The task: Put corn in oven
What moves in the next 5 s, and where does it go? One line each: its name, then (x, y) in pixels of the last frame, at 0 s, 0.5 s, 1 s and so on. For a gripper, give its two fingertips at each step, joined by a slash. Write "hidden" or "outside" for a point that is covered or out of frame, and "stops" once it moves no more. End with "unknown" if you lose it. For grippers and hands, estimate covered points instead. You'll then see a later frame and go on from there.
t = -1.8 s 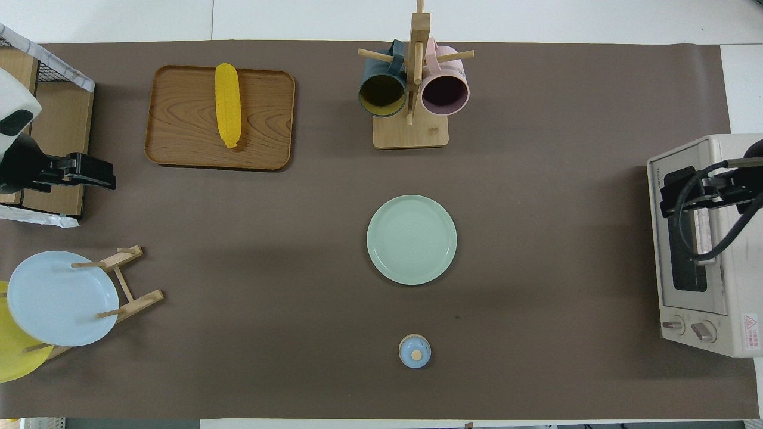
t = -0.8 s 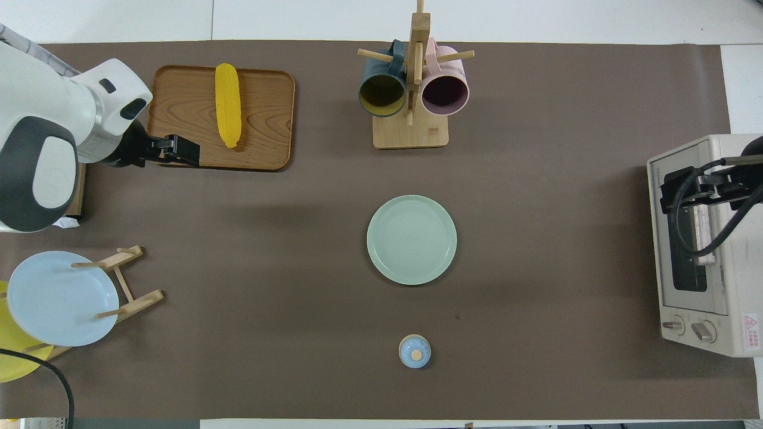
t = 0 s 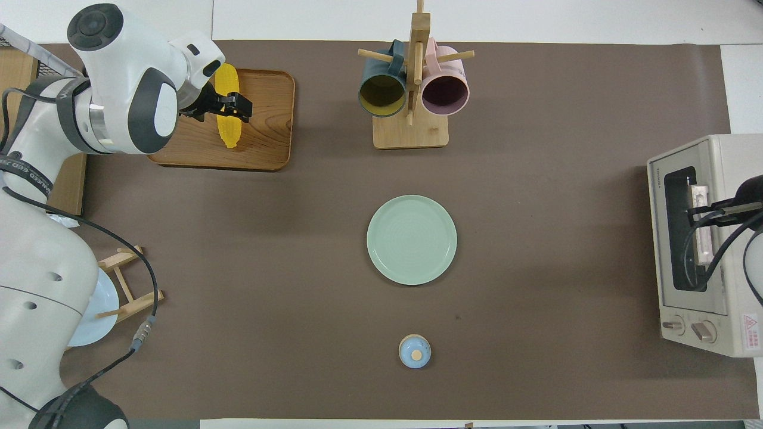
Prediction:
yellow corn cob: (228, 106) (228, 106) (228, 106) (223, 106) (252, 141) (334, 203) (397, 233) (409, 242) stops
toaster oven door with glass window: (685, 228) (685, 228) (685, 228) (680, 228) (659, 229) (635, 231) (625, 232) (620, 233) stops
robot's left gripper: (243, 115)/(202, 114) (244, 108)/(204, 108) (247, 103)/(211, 104) (239, 105)/(217, 105) (252, 135)/(226, 137) (353, 197)/(326, 200) (416, 224)/(391, 225) (420, 230)/(397, 230) (424, 230)/(382, 231) (334, 185)/(287, 192) (207, 155)/(155, 163)
robot's right gripper: (695, 219)/(694, 219) (705, 230)/(704, 230) (707, 230)/(707, 230) (700, 230)/(699, 230) (658, 231)/(657, 231) (605, 229)/(605, 229) (586, 230)/(585, 230) (579, 231)/(579, 231) (571, 233)/(571, 233) (551, 234)/(550, 234) (551, 208)/(529, 211)

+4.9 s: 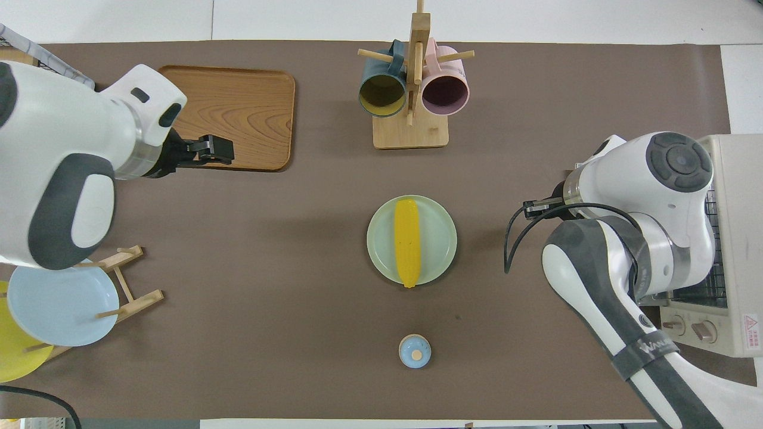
yellow corn cob: (408, 243) (408, 243) (408, 243) (408, 243) (408, 243) (417, 245) (458, 228) hidden hidden hidden hidden
light green plate: (411, 240) (411, 240) (411, 240) (411, 240) (411, 240) (421, 241) (454, 226) (554, 213) hidden hidden hidden
robot's left gripper: (223, 155)/(172, 163) (138, 178)/(82, 183) (125, 189)/(66, 191) (125, 179)/(67, 182) (131, 179)/(74, 181) (132, 180)/(74, 182) (131, 183)/(74, 185) (109, 191)/(47, 193) stops
robot's right gripper: (550, 212)/(533, 214) (498, 214)/(450, 225) (394, 234)/(345, 236) (370, 235)/(346, 235) (374, 246)/(358, 246) (376, 249)/(373, 249) (402, 238)/(401, 239) (504, 213)/(503, 214) (592, 235)/(591, 235) (628, 245)/(627, 245) (642, 250)/(641, 250)

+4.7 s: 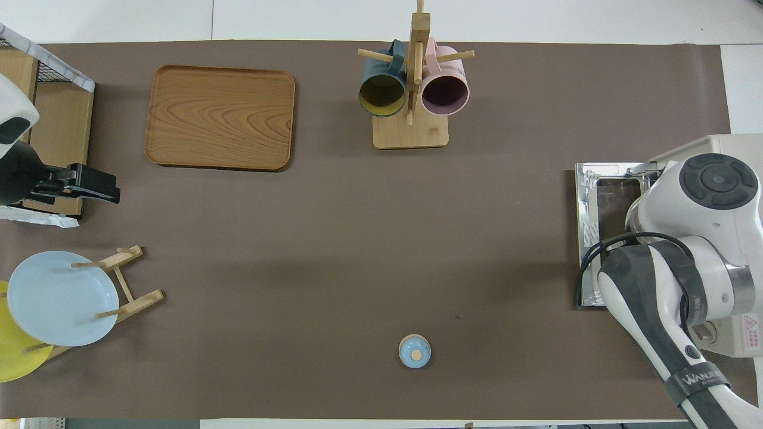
yellow corn cob: hidden hidden (666, 236) hidden (683, 238) (683, 238) (683, 238) hidden hidden hidden hidden
toaster oven door with glass window: (616, 234) (616, 234) (616, 234) (616, 234) (616, 234) (616, 234) (617, 233) (637, 231) (666, 229) (685, 228) (685, 228)
robot's right gripper: (631, 248)/(630, 248) (643, 251)/(640, 252) (644, 252)/(639, 253) (630, 246)/(618, 249) (564, 256)/(563, 256) (572, 266)/(571, 266) (574, 267)/(574, 267) (605, 259)/(604, 259) (671, 256)/(671, 256) (717, 247)/(717, 248) (653, 228)/(652, 228)

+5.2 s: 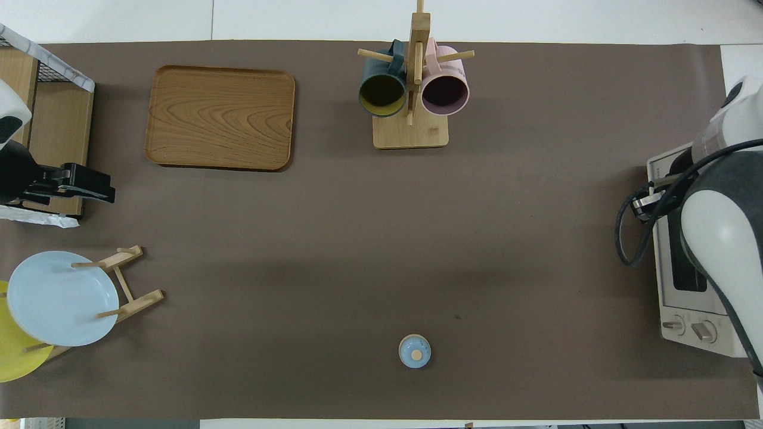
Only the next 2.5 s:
robot's right gripper: (647, 214)/(642, 216) (658, 206)/(609, 218) (672, 199)/(613, 213) (668, 193)/(608, 203) (685, 195)/(623, 203) (681, 195)/(618, 204)

